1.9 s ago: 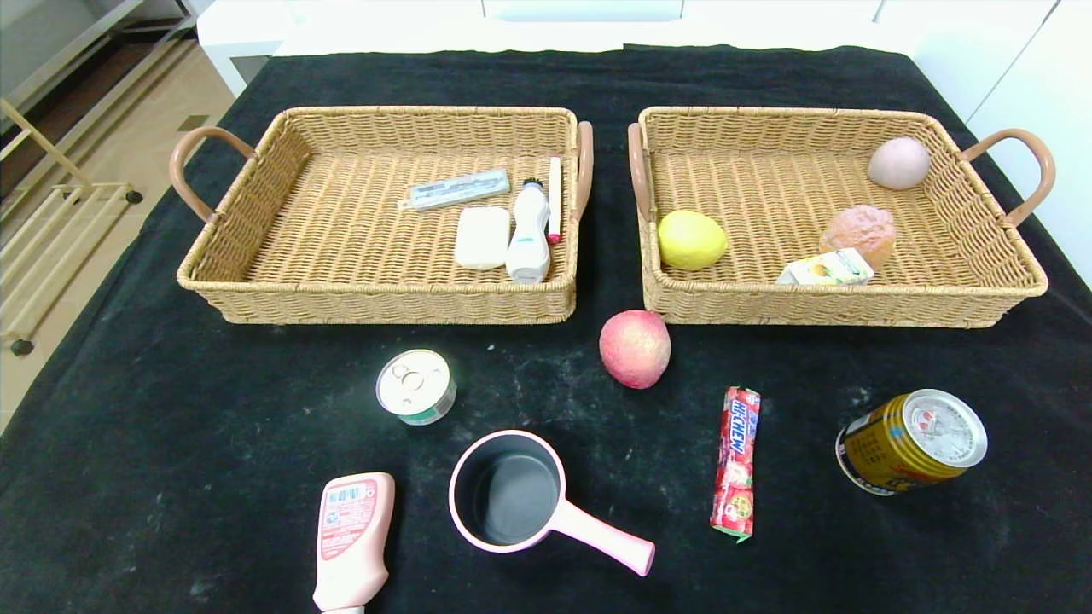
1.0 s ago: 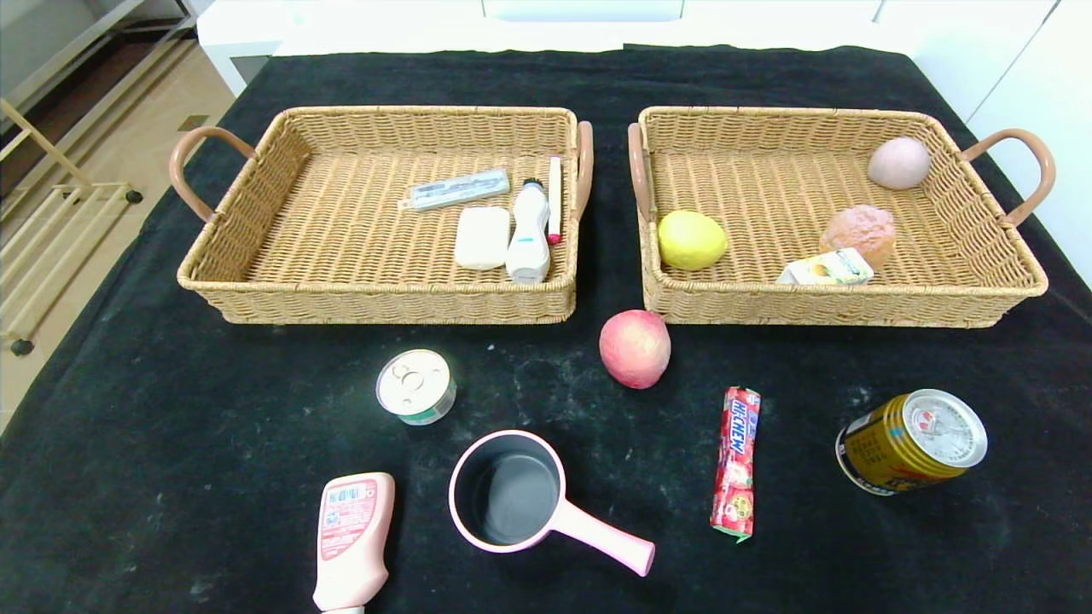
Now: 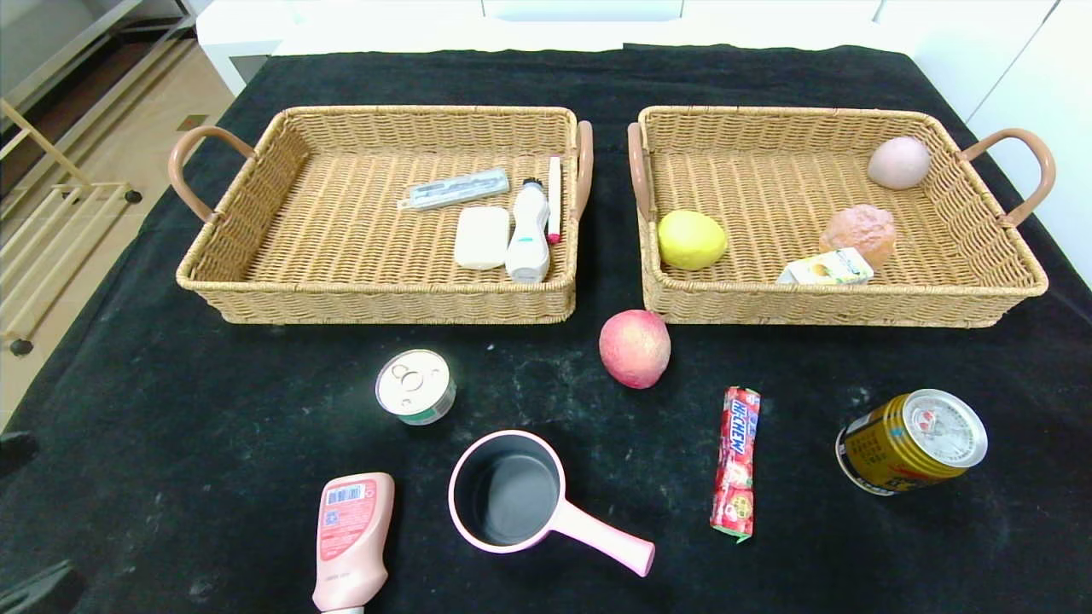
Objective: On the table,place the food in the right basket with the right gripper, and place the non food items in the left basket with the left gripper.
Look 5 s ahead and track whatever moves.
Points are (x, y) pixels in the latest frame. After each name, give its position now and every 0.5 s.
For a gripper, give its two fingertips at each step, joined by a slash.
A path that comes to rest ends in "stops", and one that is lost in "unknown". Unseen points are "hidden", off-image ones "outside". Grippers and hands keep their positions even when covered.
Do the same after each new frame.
robot's left gripper: (8, 459)/(45, 593) (283, 390)/(303, 532) (357, 382)/(400, 493) (347, 392)/(390, 500) (315, 374)/(368, 470) (308, 374)/(360, 474) (309, 377)/(360, 478) (305, 376)/(354, 480) (301, 377)/(349, 484) stops
robot's right gripper: outside outside (1020, 447)/(1067, 396) (995, 428)/(1058, 381) (979, 398)/(1082, 369) (944, 386)/(1057, 377) (884, 395)/(993, 389) (862, 423)/(971, 426) (847, 445)/(954, 447) (839, 447)/(946, 451) (852, 447)/(932, 451)

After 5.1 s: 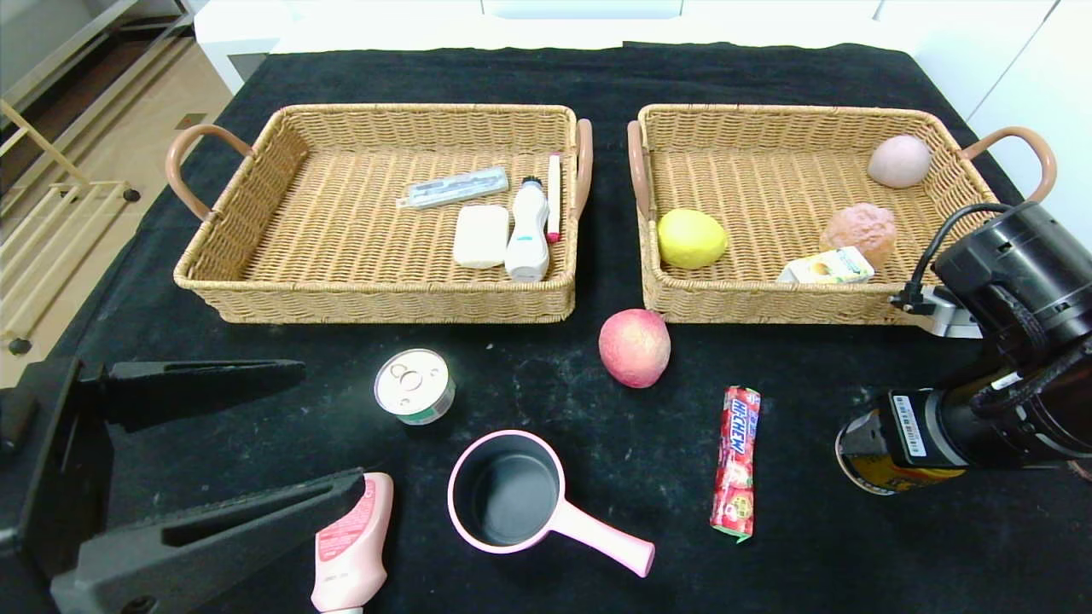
gold drink can: (911, 442) (911, 443) (916, 443) (933, 396) (918, 287) (866, 213) (831, 195) (809, 195) (787, 196) stops
robot's left gripper: (297, 375)/(344, 486) (293, 374)/(340, 487) (293, 372)/(340, 486) (291, 368)/(337, 481) (287, 367)/(333, 480) (289, 367)/(334, 481) (281, 363)/(324, 479) (278, 362)/(320, 482) (277, 362)/(318, 484) stops
robot's right gripper: (854, 447)/(930, 451) (853, 451)/(930, 455) (854, 456)/(931, 459) (877, 416)/(958, 419) (874, 287)/(956, 291) (823, 227)/(898, 230) (778, 193)/(843, 198) (765, 182)/(826, 189) (761, 184)/(827, 191) (756, 181)/(835, 189) (773, 199)/(871, 203)

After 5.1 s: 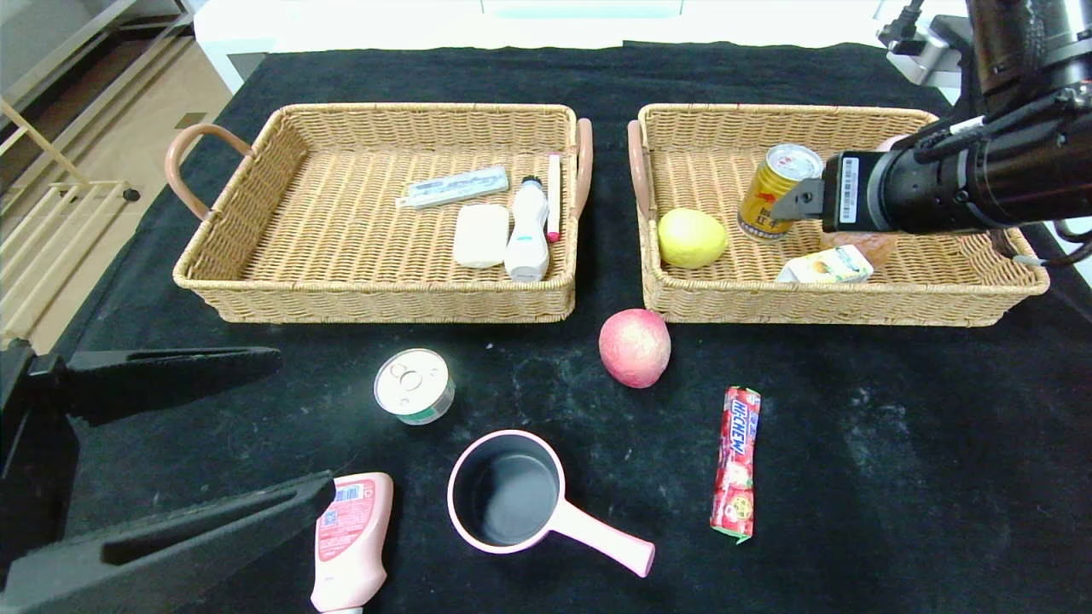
red Hi-Chew candy pack: (735, 464) (735, 464) (735, 464) (735, 464) (735, 464) (735, 464) (735, 464) (749, 426) (767, 373) (785, 321) (793, 217)
robot's right gripper: (778, 206)/(877, 210) (792, 324)/(904, 325) (709, 405)/(817, 400) (694, 433)/(799, 430) (688, 442)/(788, 443) (720, 447)/(754, 447) (728, 451)/(746, 451) (729, 459)/(747, 458) (744, 435)/(763, 434) (771, 321)/(790, 322) (786, 202)/(804, 205)

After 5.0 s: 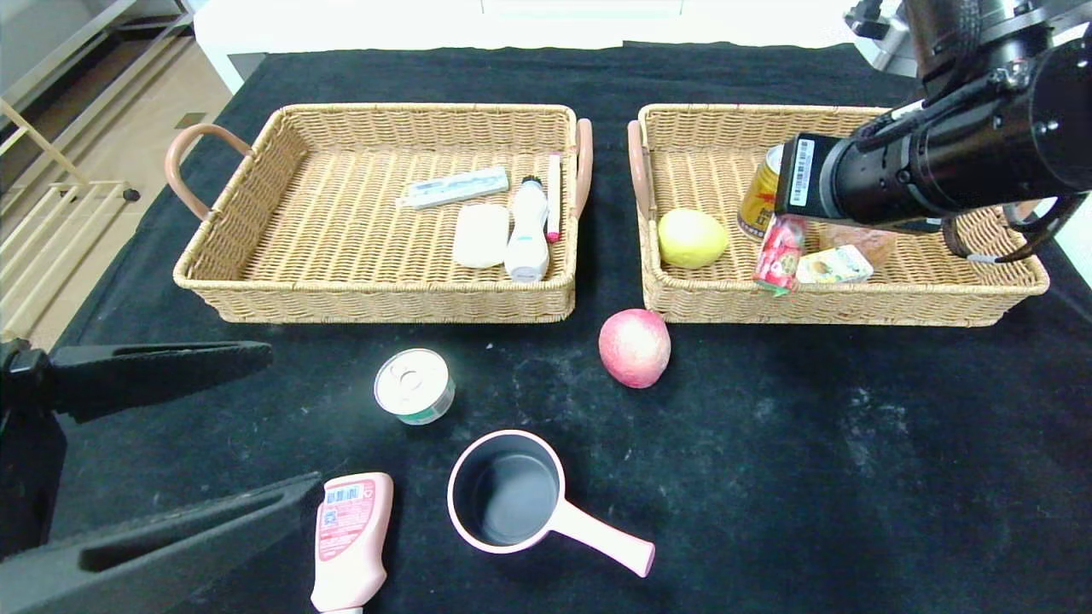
red Hi-Chew candy pack: (793, 217) (778, 165) (756, 162) (735, 202) (728, 214) (727, 212) (727, 211) hidden (727, 211) stops
robot's left gripper: (264, 358)/(301, 491) (260, 356)/(297, 490) (254, 354)/(290, 491) stops
robot's right gripper: (786, 202)/(804, 205) (767, 160)/(785, 161) (749, 156)/(766, 156) (740, 166)/(769, 165) (718, 165)/(787, 162) (682, 211)/(774, 215) (641, 228)/(742, 240) (596, 299)/(698, 303) (589, 326)/(687, 328) (588, 341)/(683, 340) (586, 346)/(679, 345)

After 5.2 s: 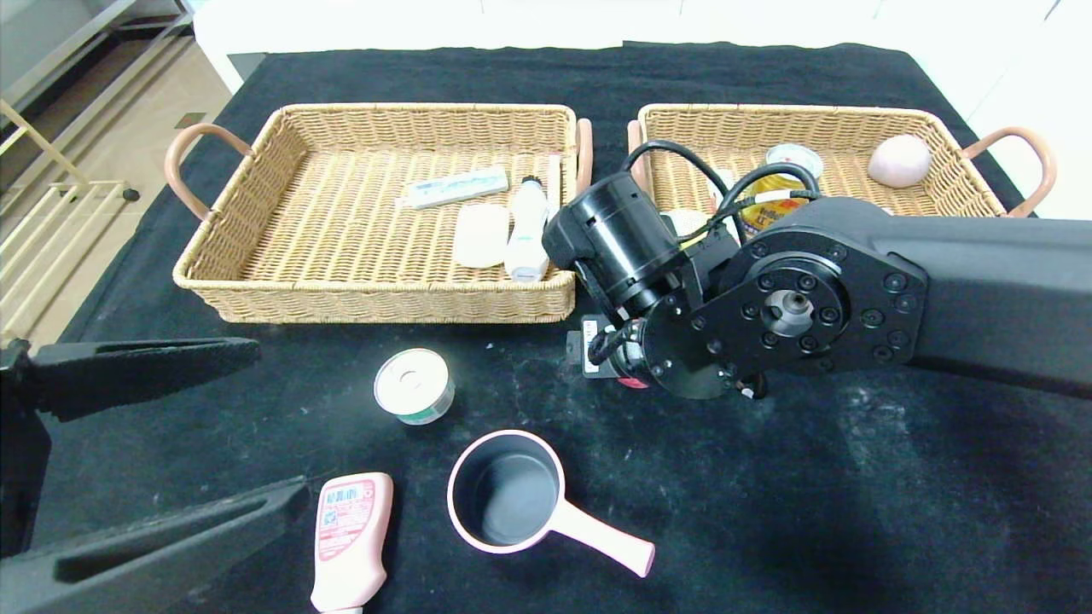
red apple: (635, 348) (635, 348) (635, 348) (654, 340) (724, 307) (806, 269) (888, 230) (893, 208) (886, 188) (879, 168) (802, 165)
robot's left gripper: (252, 355)/(287, 496) (252, 355)/(287, 496) (253, 359)/(288, 501) (264, 368)/(296, 521) (270, 374)/(303, 526) (269, 371)/(302, 524) (260, 367)/(290, 523) stops
robot's right gripper: (586, 345)/(676, 344) (600, 346)/(663, 345) (601, 346)/(663, 345) (610, 332)/(676, 332) (678, 334)/(751, 331) (782, 288)/(860, 287) (850, 227)/(929, 228) (844, 176)/(913, 183) (850, 152)/(915, 161) (847, 162)/(917, 172) (837, 162)/(923, 175)

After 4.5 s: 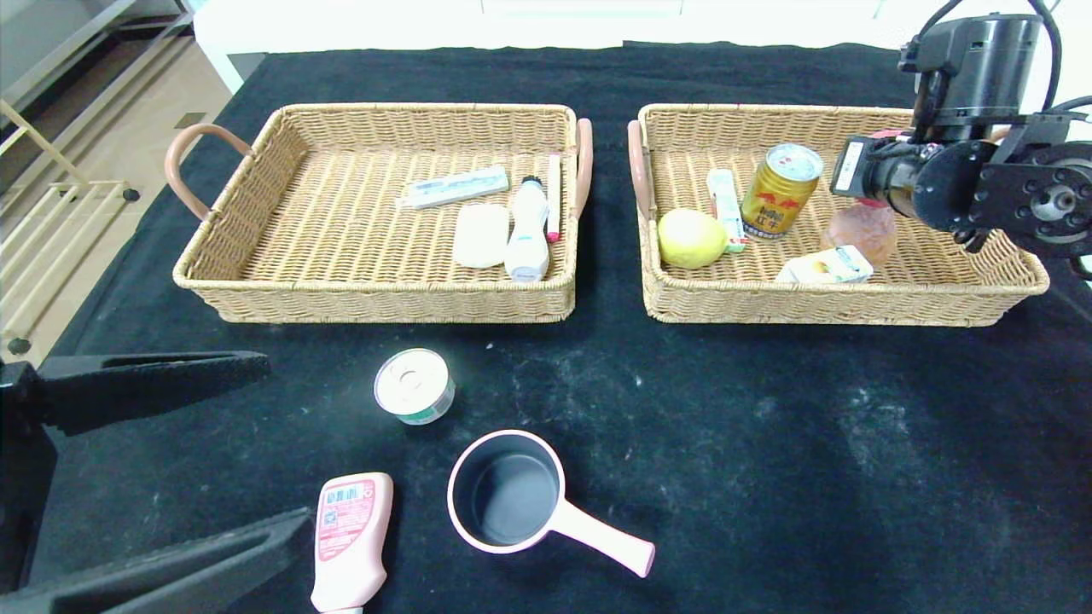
red apple: (879, 167) (796, 165) (714, 163) (681, 162) stops
robot's left gripper: (261, 370)/(291, 528) (261, 369)/(291, 527) (262, 370)/(293, 527) (262, 369)/(294, 523) (259, 372)/(301, 516) (251, 365)/(319, 474) (226, 387)/(297, 476) (206, 397)/(292, 468) (263, 369)/(359, 410) (274, 431)/(382, 454) (269, 492)/(382, 500)
robot's right gripper: (846, 162)/(918, 173) (837, 163)/(924, 175) (846, 181)/(946, 193) (808, 238)/(913, 240) (775, 394)/(843, 342) (788, 476)/(826, 377) (800, 515)/(826, 400) (815, 508)/(844, 404) (834, 501)/(863, 394) stops

